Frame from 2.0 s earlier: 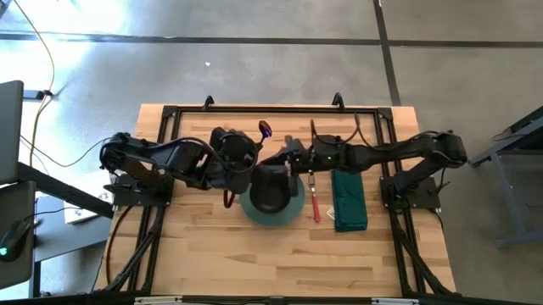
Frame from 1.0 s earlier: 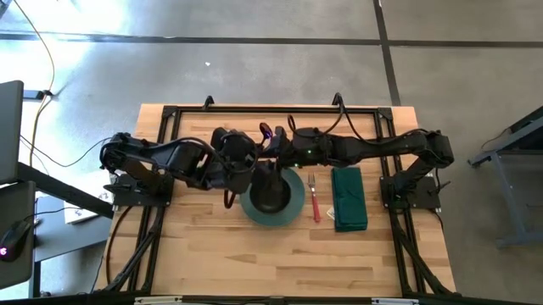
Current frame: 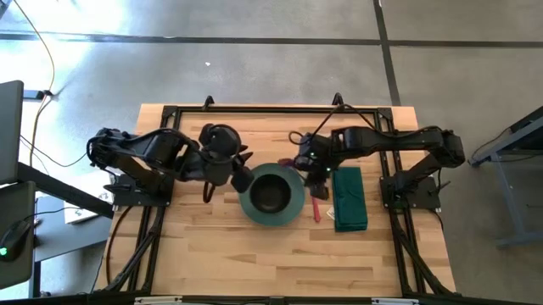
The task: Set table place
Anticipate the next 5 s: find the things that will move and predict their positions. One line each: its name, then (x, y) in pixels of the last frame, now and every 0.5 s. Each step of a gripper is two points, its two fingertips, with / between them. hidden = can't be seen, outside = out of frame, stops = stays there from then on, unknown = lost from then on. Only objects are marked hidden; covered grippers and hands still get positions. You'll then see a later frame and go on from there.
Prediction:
iridescent purple spoon: (296, 171) (301, 189) (303, 189) (299, 199) (280, 196) (290, 197) (294, 193) (286, 193) (266, 179) (272, 172) (279, 165)
robot's left gripper: (249, 148)/(253, 153) (243, 150)/(247, 154) (241, 169)/(245, 173) (241, 170)/(244, 174) (236, 168)/(240, 172) (231, 155)/(235, 159) (231, 153)/(235, 157) (231, 153)/(235, 157) (228, 147)/(232, 151) (243, 144)/(247, 147) (275, 147)/(278, 154)
robot's right gripper: (304, 186)/(304, 186) (314, 207)/(314, 207) (316, 205)/(316, 205) (316, 211)/(316, 211) (296, 204)/(296, 204) (310, 202)/(310, 202) (312, 197)/(312, 197) (303, 198)/(303, 198) (283, 182)/(283, 182) (295, 153)/(295, 153) (293, 170)/(293, 170)

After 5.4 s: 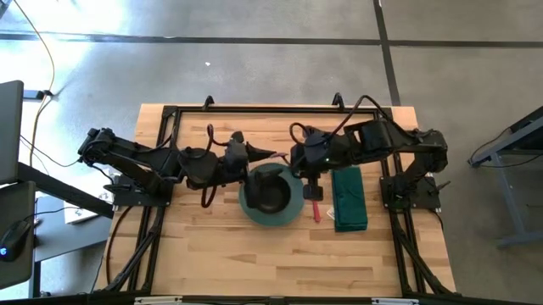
robot's left gripper: (278, 153)/(283, 168) (281, 151)/(286, 168) (287, 147)/(291, 163) (289, 157)/(290, 158) (289, 154)/(289, 154) stops
robot's right gripper: (288, 170)/(288, 170) (286, 170)/(286, 170) (286, 172)/(286, 172) (286, 171)/(286, 171) (287, 171)/(287, 170) (291, 175)/(292, 166) (310, 155)/(313, 144) (313, 149)/(318, 139) (320, 172)/(320, 163) (297, 175)/(297, 165) (293, 174)/(293, 165)

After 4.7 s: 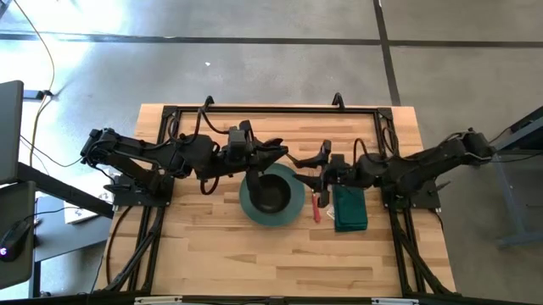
iridescent purple spoon: (279, 151) (279, 152) (279, 154) (284, 148) (290, 142) (290, 146) (279, 173) (275, 190) (279, 188) stops
robot's left gripper: (289, 150)/(289, 150) (289, 150)/(289, 150) (289, 151)/(289, 151) (290, 157)/(291, 159) (290, 161)/(291, 179) (268, 178)/(273, 194) (229, 158)/(239, 170) stops
robot's right gripper: (293, 174)/(294, 164) (293, 173)/(293, 166) (293, 171)/(293, 171) (297, 167)/(297, 167) (306, 156)/(306, 156) (319, 162)/(319, 162) (321, 186)/(321, 186) (299, 181)/(299, 181) (303, 181)/(303, 181) stops

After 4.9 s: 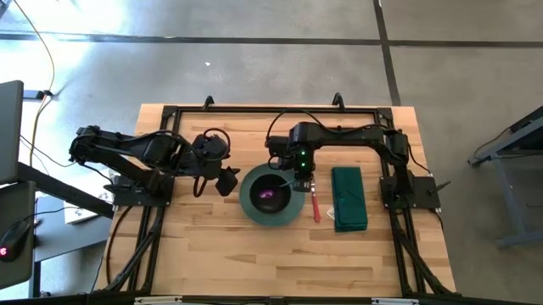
robot's left gripper: (231, 157)/(240, 170) (231, 156)/(240, 169) (232, 148)/(239, 157) (239, 159)/(239, 159) (216, 157)/(216, 157) (216, 162)/(216, 162) stops
robot's right gripper: (304, 182)/(304, 179) (304, 179)/(306, 173) (318, 129)/(319, 128) (349, 146)/(349, 146) (350, 154)/(350, 154) (338, 161)/(338, 161) stops

